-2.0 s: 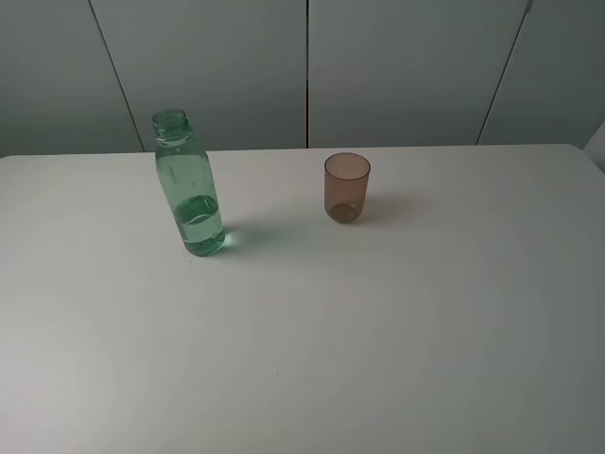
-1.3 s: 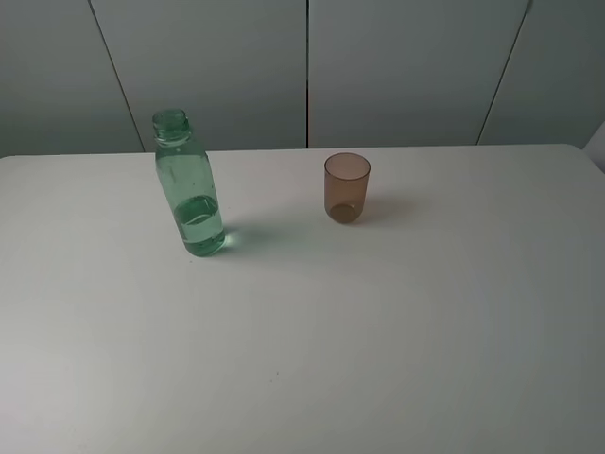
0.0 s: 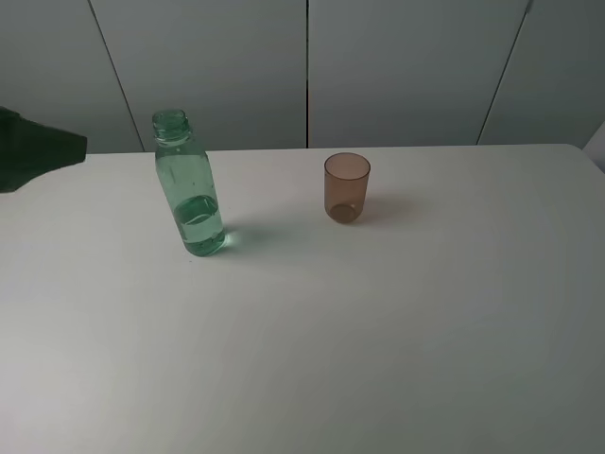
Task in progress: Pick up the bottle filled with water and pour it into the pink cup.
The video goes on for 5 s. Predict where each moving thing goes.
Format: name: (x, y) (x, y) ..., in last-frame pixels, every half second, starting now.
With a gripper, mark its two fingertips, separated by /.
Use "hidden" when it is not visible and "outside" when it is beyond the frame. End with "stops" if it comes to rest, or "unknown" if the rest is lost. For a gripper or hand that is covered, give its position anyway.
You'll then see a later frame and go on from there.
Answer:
green transparent bottle: (188, 184) (188, 184) (188, 184) (188, 184) (188, 184) (188, 184) (188, 184) (188, 184) (189, 184) (197, 184) (207, 174)
black robot gripper: (86, 147)/(17, 117) (100, 203)/(29, 177) (125, 217)/(60, 186) (147, 228)/(87, 193) (169, 239)/(115, 201) (184, 255)/(136, 219) (203, 226)/(154, 193) (220, 215)/(174, 182) (230, 218)/(186, 187) (230, 217)/(191, 189) (236, 206)/(199, 180)

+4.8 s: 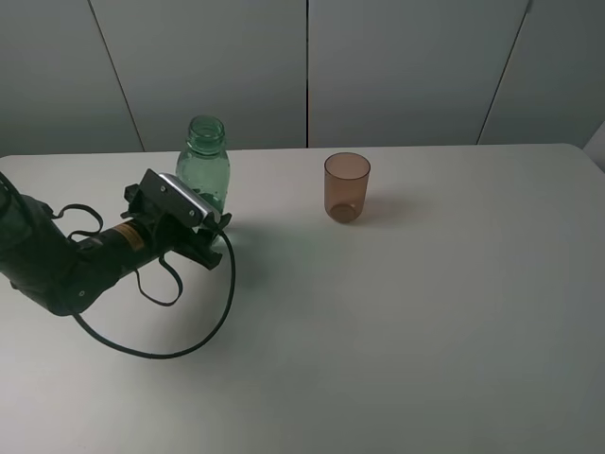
green transparent bottle: (202, 184) (215, 159) (231, 110) (255, 59) (280, 78) (295, 98) (300, 112) (304, 119) (310, 116) stops
black robot gripper: (231, 216)/(194, 190) (244, 191)/(208, 164) (257, 145)/(224, 114) (272, 94)/(246, 58) (287, 105)/(266, 67) (297, 121)/(282, 81) (297, 130)/(292, 90) (296, 133)/(299, 94) (296, 127)/(306, 87) (295, 121)/(307, 83) (294, 117)/(309, 79)

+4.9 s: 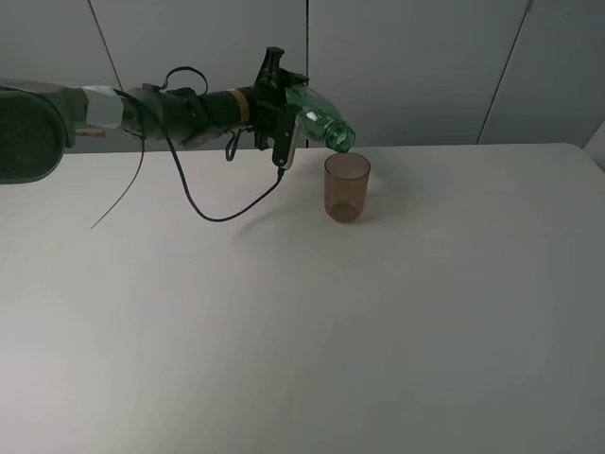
green transparent bottle: (312, 113) (313, 112) (313, 110) (314, 108) (314, 107) (318, 106) (322, 107) (324, 102) (327, 96) (327, 88) (329, 87)
black robot gripper: (294, 117)/(308, 79) (294, 116)/(310, 78) (293, 110)/(312, 74) (293, 105)/(314, 71) (292, 101)/(315, 68) (295, 98)/(320, 68) (299, 97)/(325, 69) (302, 89)/(330, 62) (306, 82)/(336, 56) (309, 69)/(341, 47) (312, 67)/(345, 46)

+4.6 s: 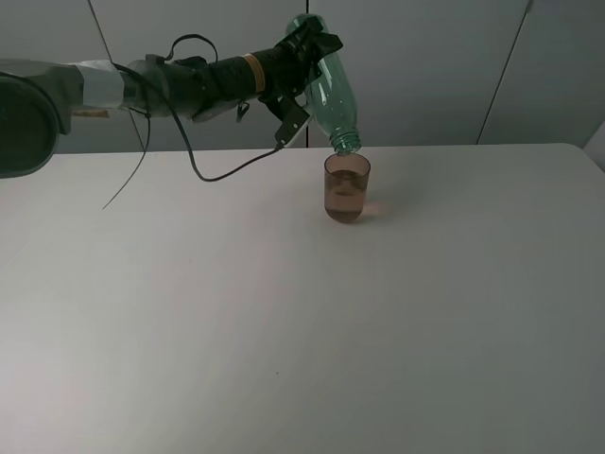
green transparent bottle: (327, 86) (330, 87) (330, 89) (317, 67) (254, 45) (154, 58) (110, 98) (118, 137) (127, 145) (131, 149) (132, 149)
black robot gripper: (309, 66)/(342, 44) (313, 68)/(346, 47) (312, 81)/(335, 51) (311, 84)/(306, 49) (274, 86)/(237, 62) (198, 106)/(149, 101) (163, 150)/(114, 146) (168, 184)/(120, 181) (175, 190)/(127, 187) (178, 192)/(130, 189) (178, 196)/(123, 189)

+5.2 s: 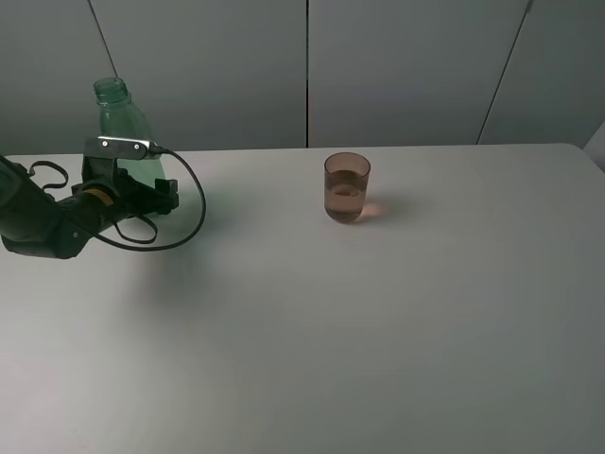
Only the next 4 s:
black robot gripper: (178, 200)/(118, 189) (167, 200)/(108, 185) (157, 200)/(99, 181) (115, 149)/(50, 132) (58, 113)/(0, 99) outside outside outside outside

